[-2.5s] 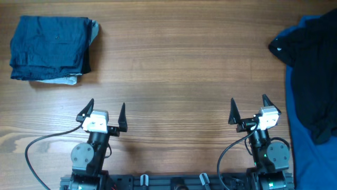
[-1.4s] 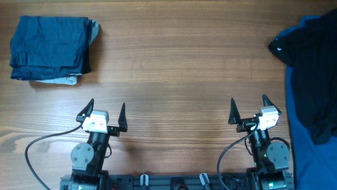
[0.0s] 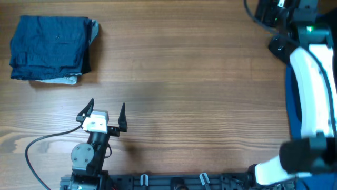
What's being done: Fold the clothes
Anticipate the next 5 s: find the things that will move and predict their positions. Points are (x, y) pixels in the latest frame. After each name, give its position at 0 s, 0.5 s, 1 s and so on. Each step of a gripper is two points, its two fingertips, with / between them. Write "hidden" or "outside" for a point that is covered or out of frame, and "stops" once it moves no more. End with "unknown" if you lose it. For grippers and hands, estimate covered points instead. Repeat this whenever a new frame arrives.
black polo shirt: (314, 74) (314, 74) (314, 74) (299, 78) (235, 75) (209, 74) (207, 75) (206, 74) (204, 70) (202, 71) (202, 71)
robot's right gripper: (265, 6)/(297, 11) (272, 29)/(291, 34) (278, 39)/(278, 40) (254, 0)/(254, 0) (138, 58)/(138, 58) (132, 57)/(150, 48) (228, 31)/(228, 31) (220, 33)/(220, 33) (191, 24)/(191, 24) (268, 32)/(269, 32) (268, 59)/(268, 59)

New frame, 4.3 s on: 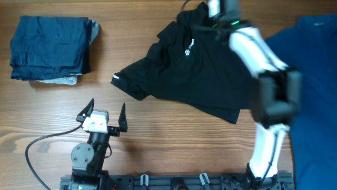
black polo shirt: (202, 71) (202, 71) (202, 71) (202, 71) (201, 70) (200, 68) (198, 64) (197, 62) (202, 63) (209, 67) (217, 71)
blue polo shirt: (309, 93) (309, 93) (311, 95) (313, 98) (315, 100) stops
robot's right gripper: (212, 16)/(214, 15) (274, 58)/(274, 58) (281, 51)/(281, 51) (302, 45)/(313, 50) (269, 76)/(269, 76) (267, 83)/(267, 83) (264, 41)/(264, 41) (272, 31)/(273, 31) (244, 87)/(244, 88) (258, 108)/(258, 108) (291, 125)/(291, 125)

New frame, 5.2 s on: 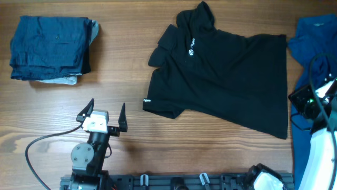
black polo shirt: (221, 73) (221, 73) (221, 73) (221, 73) (220, 73) (205, 69) (190, 66) (183, 63) (187, 61) (189, 61) (191, 62)
robot's left gripper: (94, 99)/(123, 103) (98, 90)/(129, 101) (135, 62)/(154, 64) (153, 61)/(163, 64) (153, 62)/(155, 62) (125, 59)/(125, 59) (115, 65)/(115, 65) (118, 67)/(123, 65) (115, 73)/(115, 73) (132, 95)/(132, 95) (130, 101)/(130, 101)
robot's right gripper: (296, 92)/(297, 94) (274, 82)/(278, 85) (273, 94)/(273, 94) (270, 97)/(271, 98) (271, 98)/(271, 98) (267, 97)/(267, 97) (239, 61)/(239, 61) (246, 42)/(246, 42) (249, 68)/(249, 68) (241, 101)/(241, 101) (258, 103)/(258, 103)

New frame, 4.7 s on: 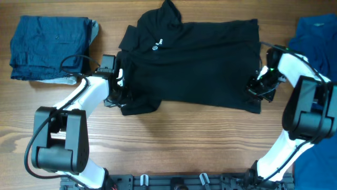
black polo shirt: (190, 61) (191, 63) (193, 64) (196, 67) (199, 70) stops
robot's left gripper: (127, 101)/(127, 101) (134, 100)/(134, 100) (137, 113)/(137, 113) (130, 126)/(130, 126) (131, 8)/(136, 7) outside (156, 22)/(156, 22) (150, 23)/(150, 23) (142, 20)/(143, 20) (111, 34)/(127, 30) (129, 80)/(146, 78)
robot's right gripper: (248, 102)/(248, 102) (258, 103)/(258, 103) (258, 103)/(258, 103) (267, 108)/(267, 108) (259, 37)/(266, 40) (256, 21)/(259, 22) (253, 25)/(255, 26) (257, 33)/(260, 33) (267, 31)/(272, 33) (280, 68)/(295, 79) (277, 107)/(289, 124)

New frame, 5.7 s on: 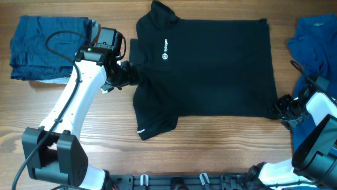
black polo shirt: (199, 69) (199, 69) (199, 69) (199, 69) (199, 69) (199, 69) (198, 63) (197, 58) (199, 51) stops
robot's left gripper: (114, 86)/(136, 79) (112, 90)/(134, 82) (133, 128)/(151, 122) (135, 136)/(151, 130) (136, 136)/(152, 130) (144, 134)/(144, 134) (138, 126)/(138, 126) (139, 99)/(139, 99) (146, 66)/(146, 66) (150, 53)/(150, 53) (130, 44)/(153, 38)
robot's right gripper: (273, 109)/(282, 122) (275, 113)/(275, 114) (275, 113)/(275, 113) (274, 112)/(276, 115) (272, 115)/(277, 121) (274, 118)/(274, 118) (276, 111)/(277, 111) (282, 83)/(282, 83) (286, 64)/(287, 64) (267, 59)/(267, 59) (265, 47)/(286, 58)

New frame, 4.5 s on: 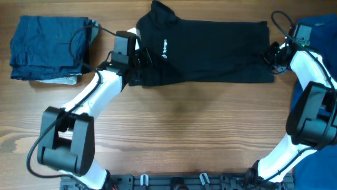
robot's left gripper: (150, 53)/(150, 53) (130, 44)/(153, 38) (123, 82)/(146, 78) (118, 80)/(132, 72) (133, 80)/(137, 79) (133, 80)/(133, 80) (133, 81)/(133, 81) (130, 82)/(130, 82) (106, 81)/(106, 81) (104, 57)/(107, 56) (144, 75)/(144, 75)
robot's right gripper: (267, 59)/(267, 59) (265, 47)/(286, 58) (262, 74)/(278, 81) (263, 74)/(278, 81) (264, 75)/(277, 80) (264, 73)/(282, 80) (263, 74)/(281, 81) (268, 77)/(269, 77) (270, 82)/(271, 82) (266, 78)/(277, 82) (253, 67)/(253, 67)

